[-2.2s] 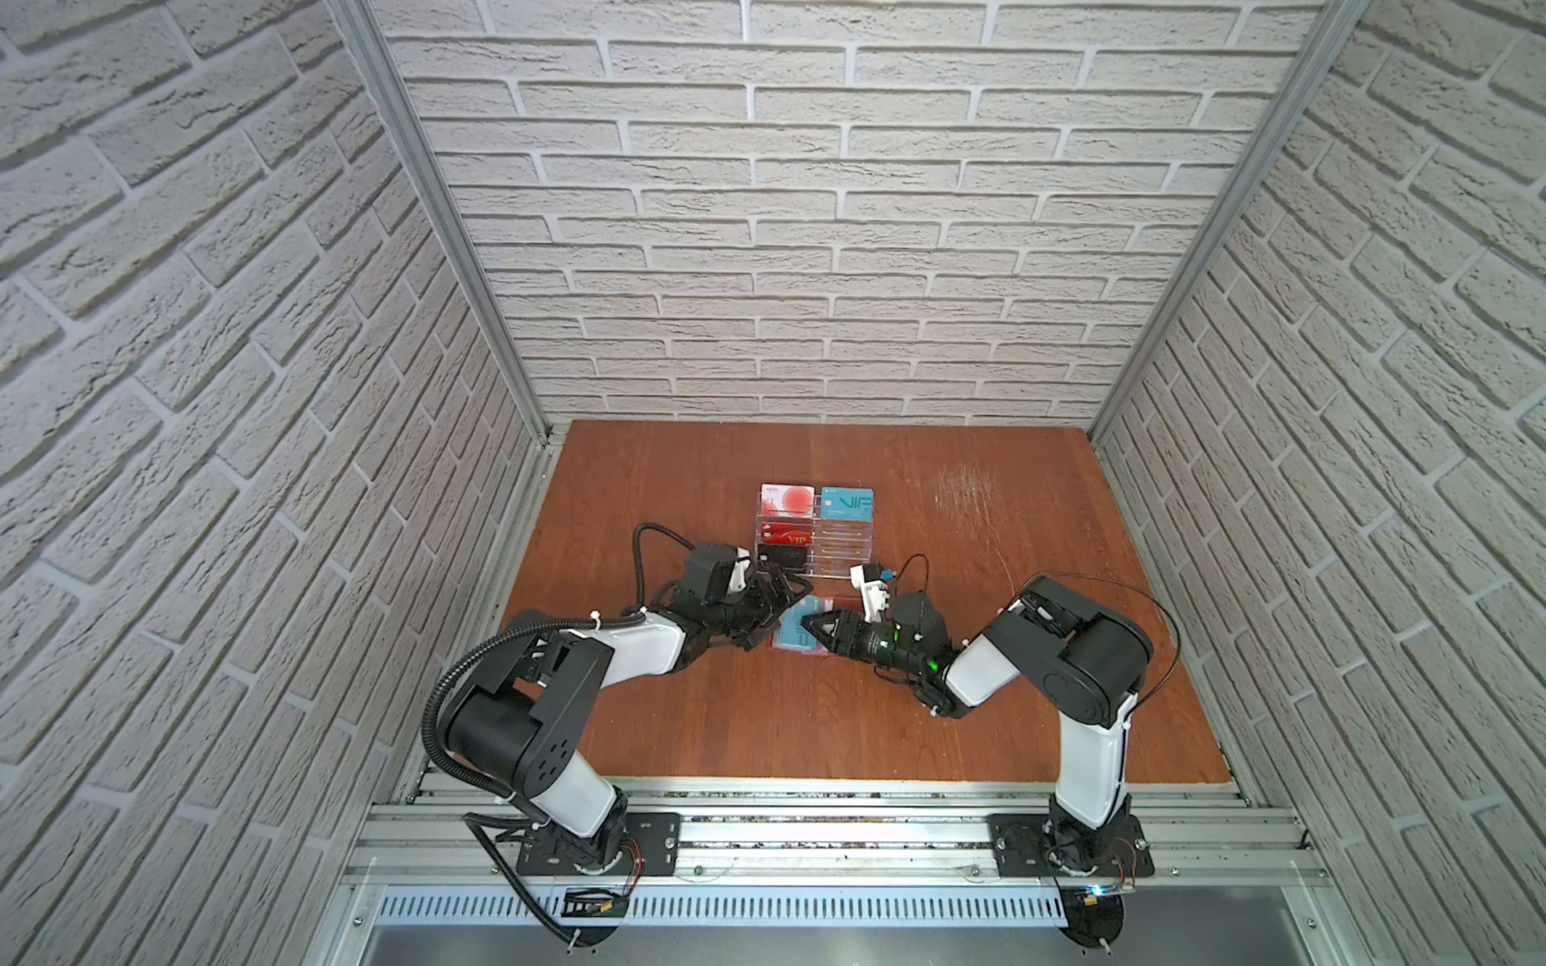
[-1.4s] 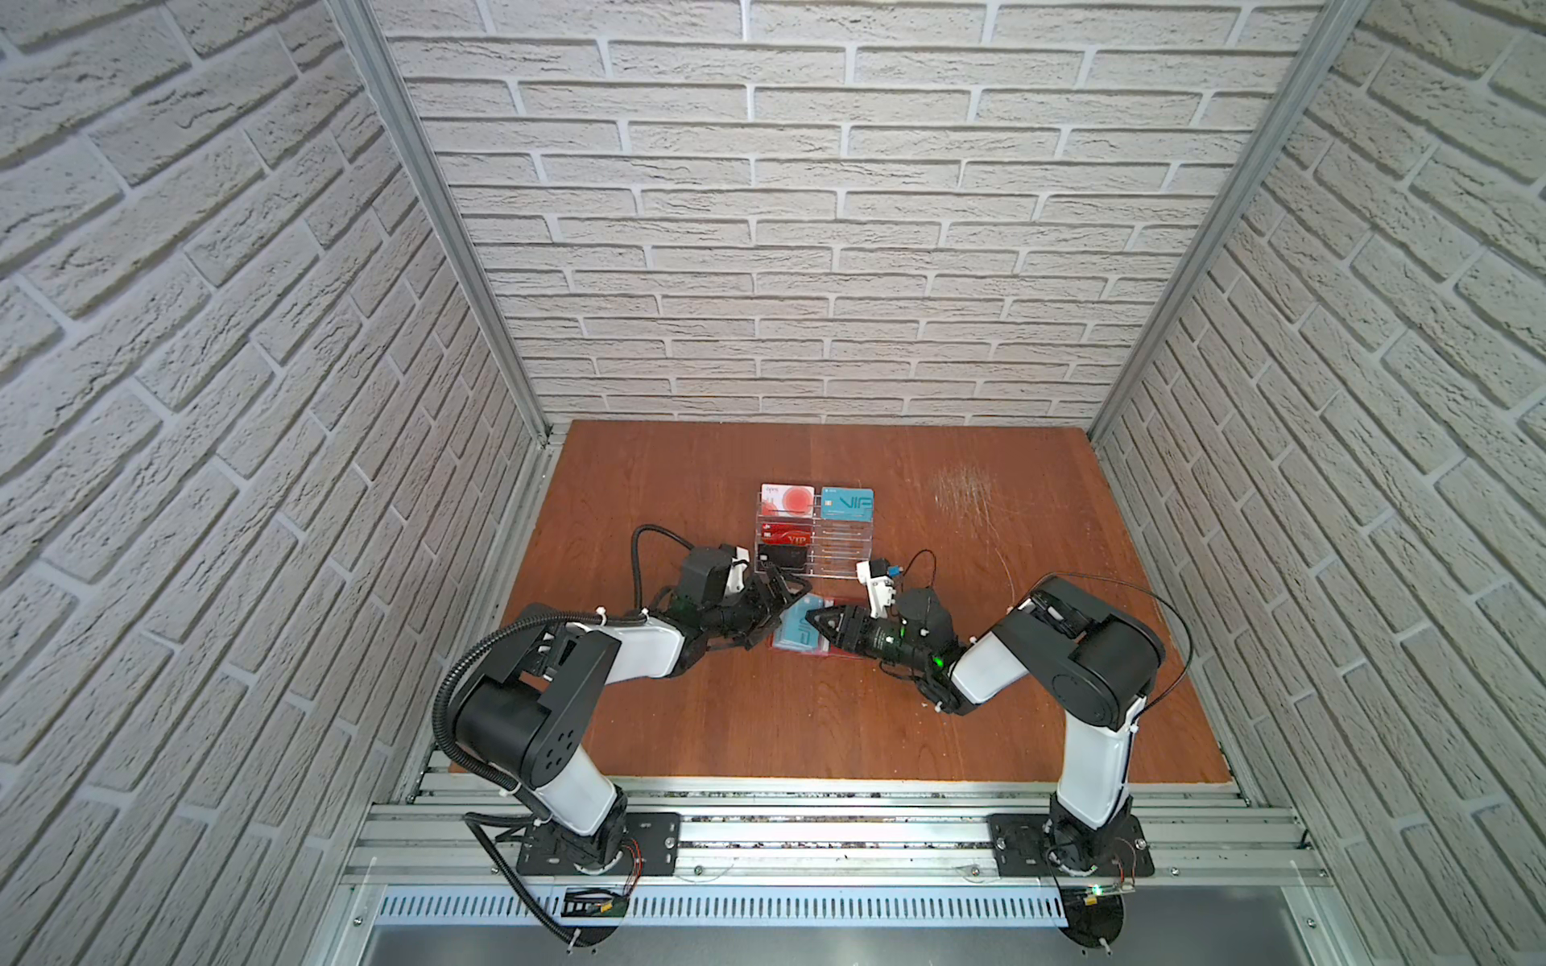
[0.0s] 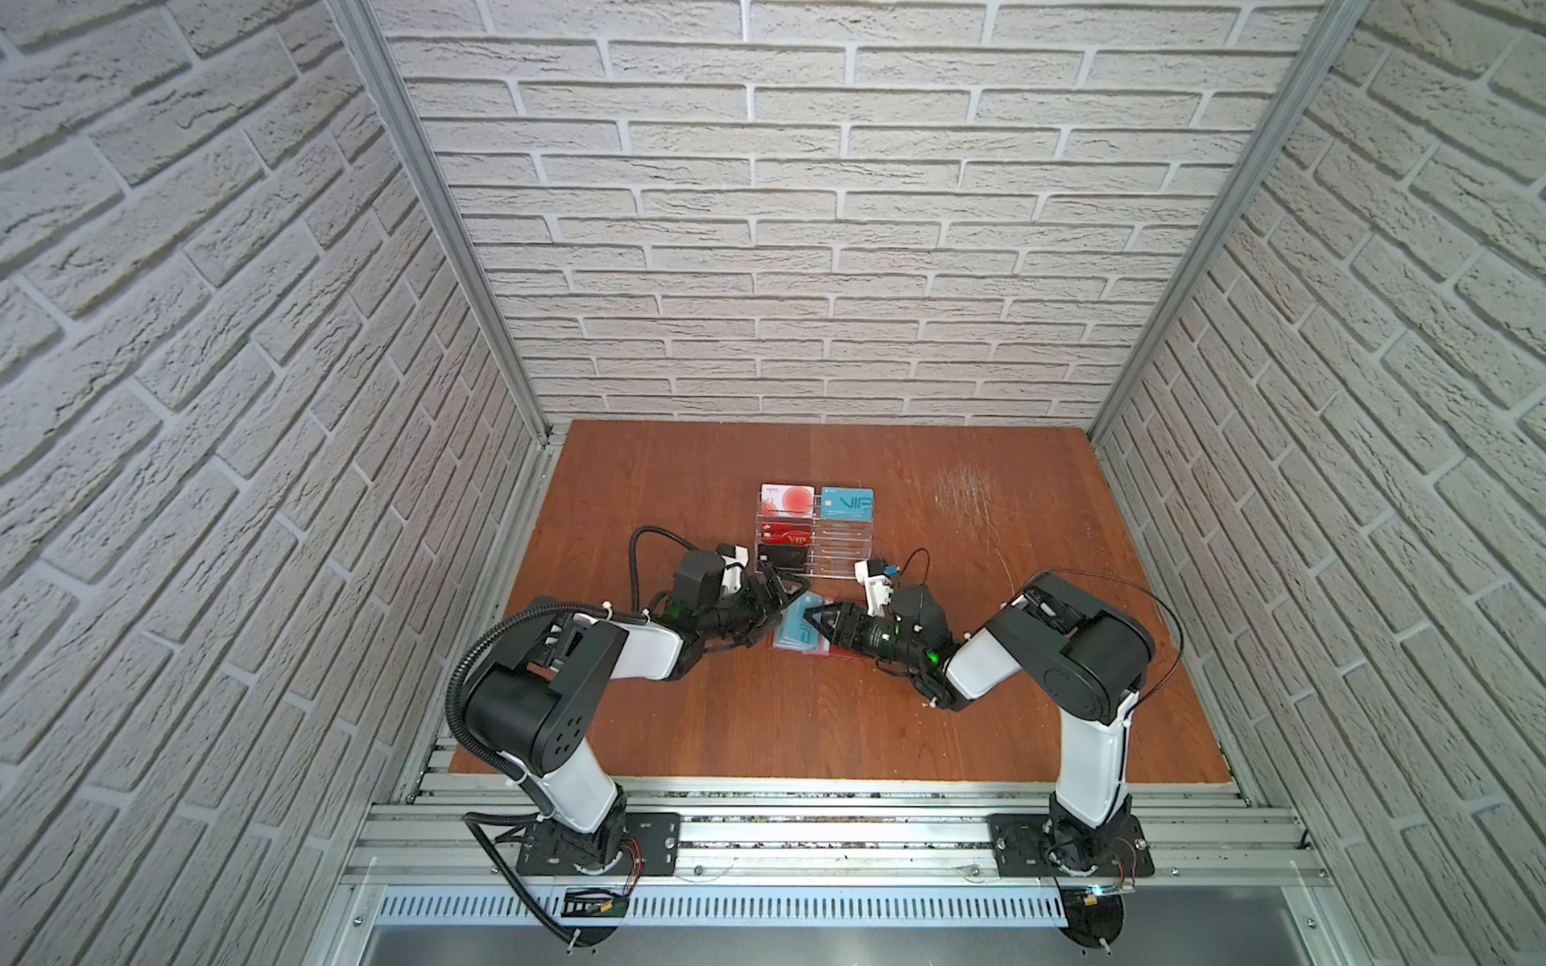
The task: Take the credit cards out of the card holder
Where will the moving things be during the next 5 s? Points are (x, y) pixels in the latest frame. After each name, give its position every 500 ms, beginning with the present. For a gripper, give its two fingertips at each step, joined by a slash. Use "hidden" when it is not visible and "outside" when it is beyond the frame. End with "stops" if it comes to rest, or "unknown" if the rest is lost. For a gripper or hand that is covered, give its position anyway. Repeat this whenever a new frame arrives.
right gripper: (804, 611)/(812, 623) (804, 611)/(812, 623) (804, 611)/(812, 623) (804, 612)/(811, 624) (802, 613)/(809, 625) (799, 609)/(807, 622) (797, 606)/(804, 618) (793, 612)/(800, 622) (786, 616)/(793, 625) (777, 608)/(782, 620) (775, 606)/(780, 616)

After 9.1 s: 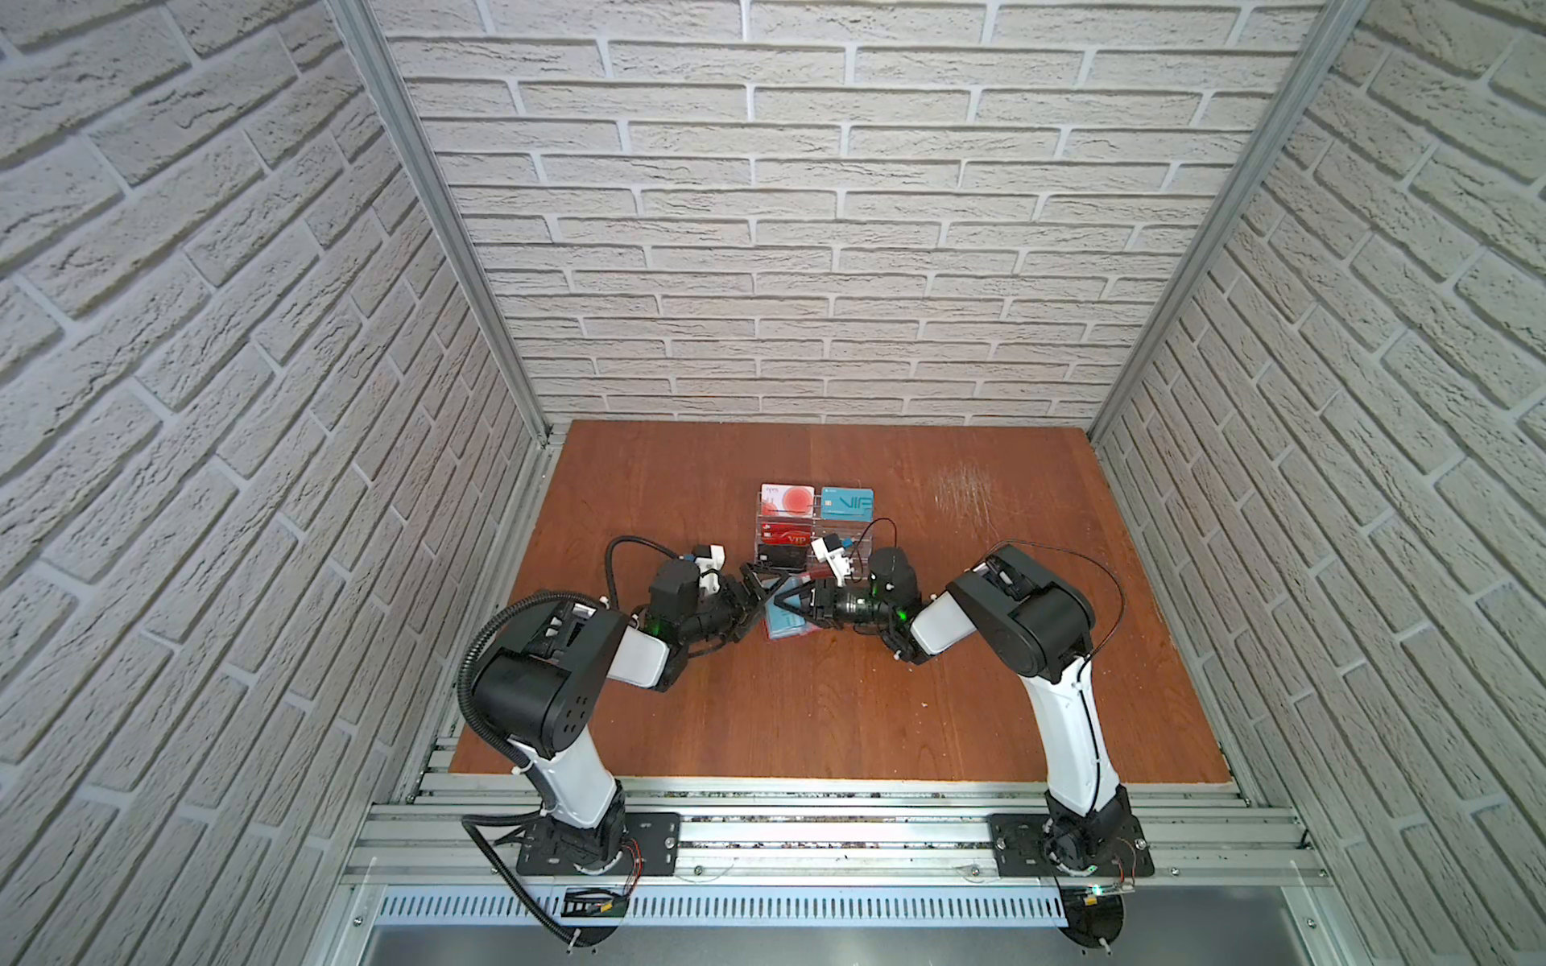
teal credit card: (790, 609) (790, 610) (790, 611) (792, 611) (794, 609) (796, 610) (797, 611) (801, 611) (815, 582) (837, 534) (852, 494)
right gripper: (773, 597)/(780, 606) (776, 601)/(782, 611) (780, 605)/(785, 615) (785, 605)/(790, 614) (793, 604)/(797, 612) (797, 606)/(802, 613) (800, 609)/(804, 616) (806, 612)/(810, 618) (824, 585)/(828, 591) (850, 538)/(856, 546) (866, 498)/(872, 507)

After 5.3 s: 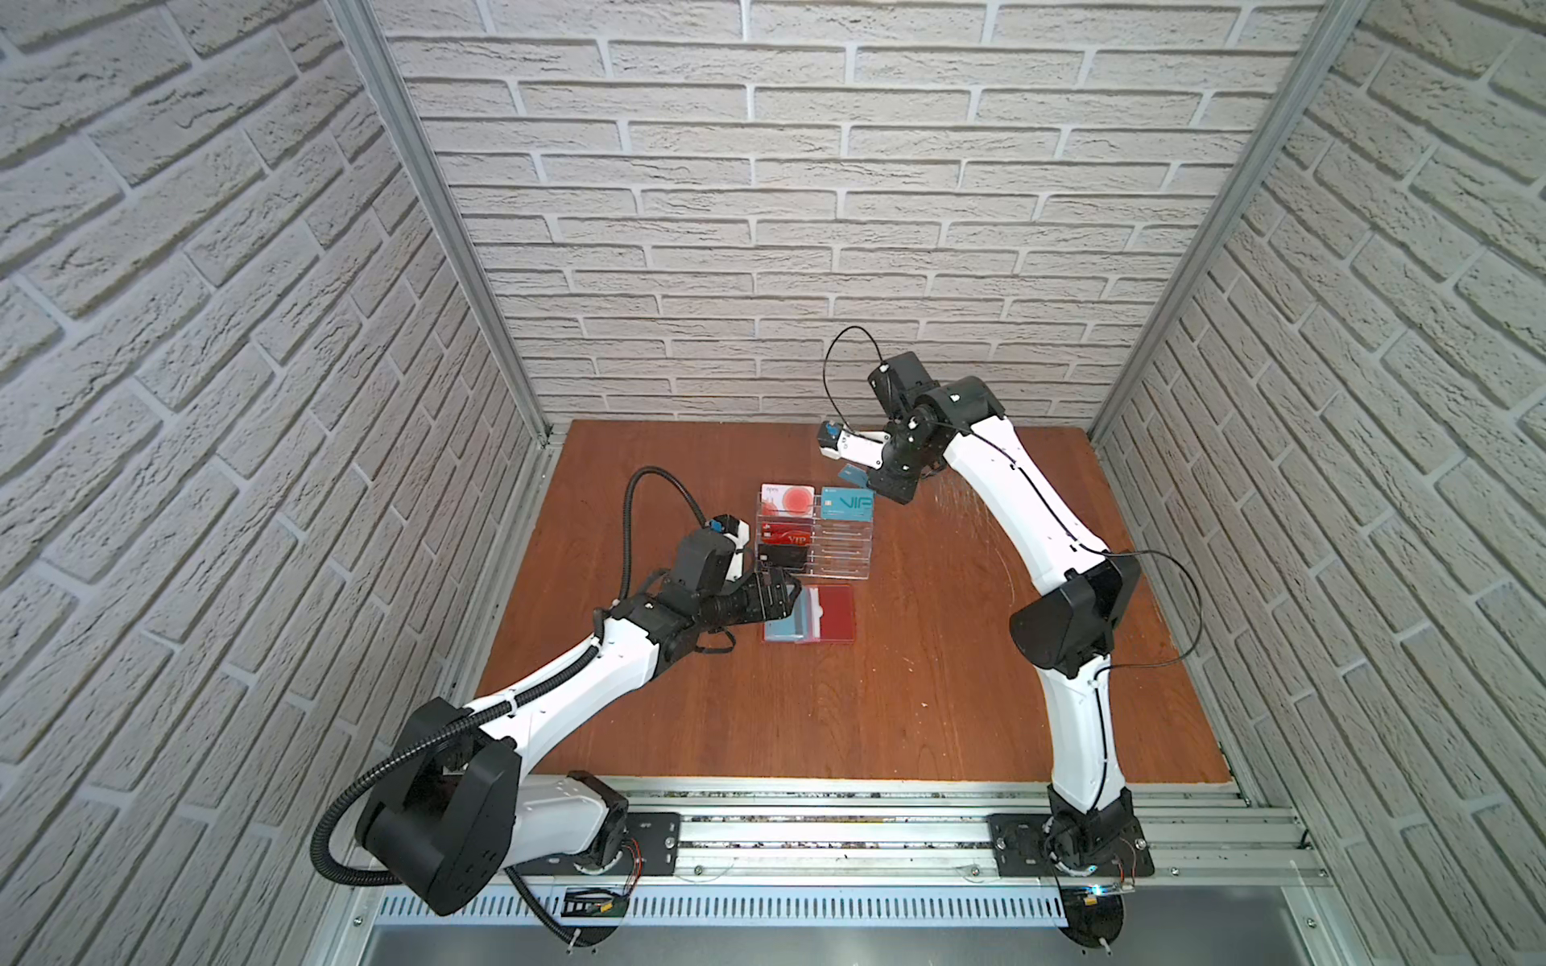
right gripper: (867, 481)/(872, 488) (855, 497)/(860, 505) (851, 498)/(856, 506) (848, 500)/(853, 507) (845, 500)/(851, 507) (841, 497)/(849, 505) (842, 490)/(853, 499) (845, 482)/(859, 498) (834, 482)/(848, 510) (811, 490)/(821, 522) (802, 488)/(814, 522)

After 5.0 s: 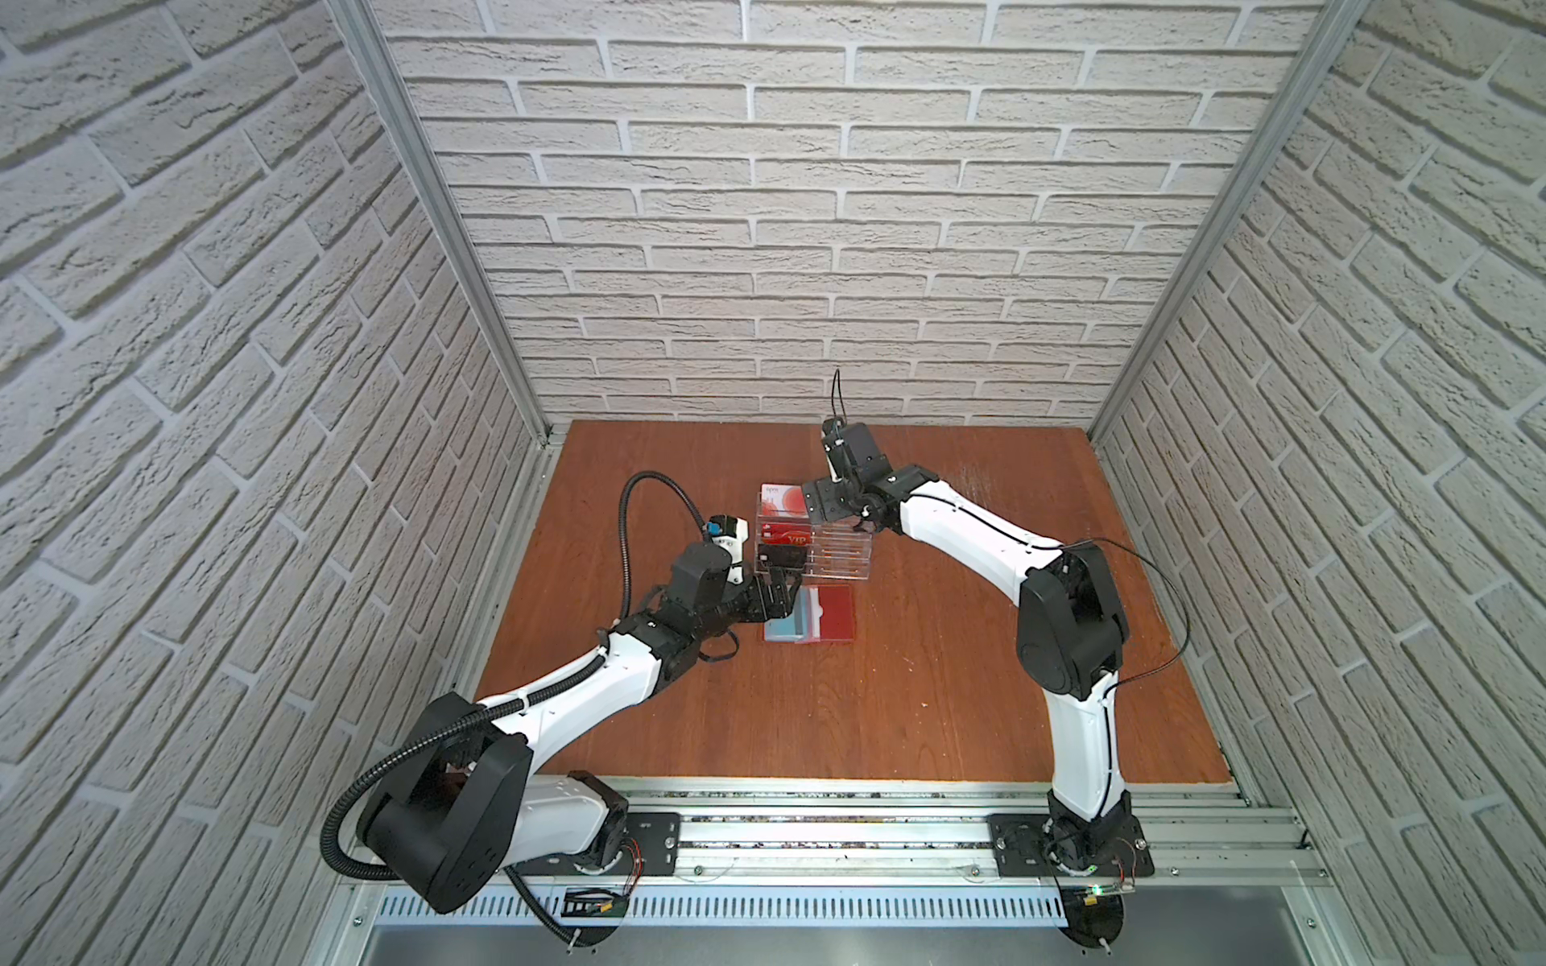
right gripper: (802, 488)/(814, 522) (805, 488)/(815, 522) (808, 489)/(818, 523) (824, 495)/(834, 529) (861, 505)/(864, 542) (855, 568)/(860, 597) (843, 594)/(848, 621) stops

